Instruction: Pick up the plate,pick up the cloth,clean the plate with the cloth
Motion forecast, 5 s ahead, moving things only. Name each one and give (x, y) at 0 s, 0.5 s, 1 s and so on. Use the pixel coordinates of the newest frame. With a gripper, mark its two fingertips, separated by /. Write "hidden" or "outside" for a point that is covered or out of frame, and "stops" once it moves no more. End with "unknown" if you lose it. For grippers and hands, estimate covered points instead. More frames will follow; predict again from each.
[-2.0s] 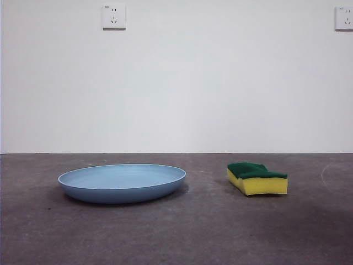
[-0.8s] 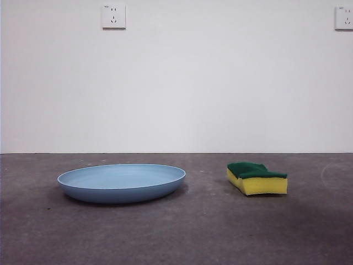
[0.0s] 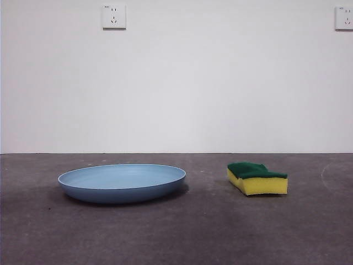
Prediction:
blue plate: (122, 183) (122, 183) (122, 183) (122, 183) (123, 183) (128, 170) (116, 110) (109, 109) (113, 107) (127, 105) (161, 99)
green and yellow sponge: (256, 179) (256, 179) (256, 179) (256, 179) (256, 179) (256, 179) (256, 179) (260, 180) (231, 147) (187, 61) (154, 85)
left gripper: outside (1, 81)/(8, 66) (36, 124)/(75, 106) (52, 176)/(98, 164) (67, 181)/(95, 181) (79, 162)/(84, 163) (68, 95)/(73, 96) (62, 93)/(67, 94) (65, 91)/(70, 91) (78, 89)/(83, 89) (107, 84)/(112, 84)
right gripper: outside (338, 52)/(351, 57) (319, 46)/(352, 69) (315, 45)/(352, 72) (312, 43)/(352, 71) (286, 48)/(337, 79) (233, 137)/(280, 145) (241, 180)/(275, 174) (229, 142)/(236, 142) (188, 55)/(193, 56) (155, 79)/(160, 81)

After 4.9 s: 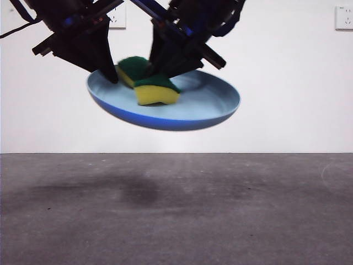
blue plate: (164, 98) (138, 107) (160, 89) (158, 100) (159, 100) (119, 167) (117, 181) (117, 186) stops
green and yellow sponge: (148, 82) (196, 106) (147, 71) (192, 109) (167, 85) (218, 37) (239, 56) (245, 127) (249, 178) (254, 181) (254, 181)
left gripper: (110, 83)/(115, 83) (85, 91)/(90, 92) (106, 81)/(111, 80) (103, 85)/(108, 85) (102, 88)/(107, 88) (74, 149)/(79, 149) (67, 148)/(96, 146) (65, 91)/(105, 82) (62, 47)/(102, 32) (66, 43)/(93, 33) outside
right gripper: (148, 76)/(154, 77) (197, 104)/(203, 103) (145, 71)/(151, 73) (187, 111)/(193, 111) (167, 85)/(172, 86) (217, 31)/(223, 32) (237, 51)/(243, 51) (242, 123)/(248, 123) (227, 174)/(258, 172) (236, 130)/(266, 131) (257, 5)/(262, 9)

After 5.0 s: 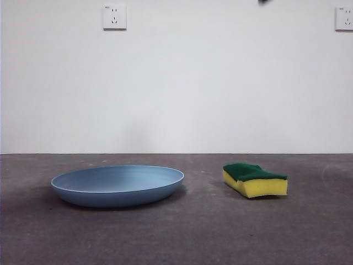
right gripper: (258, 0)/(262, 4) outside (307, 3)/(309, 5) (307, 3)/(309, 5) (307, 3)/(309, 5) (307, 3)/(309, 6) (307, 3)/(309, 6) (307, 3)/(309, 6) (307, 3)/(309, 6) outside outside

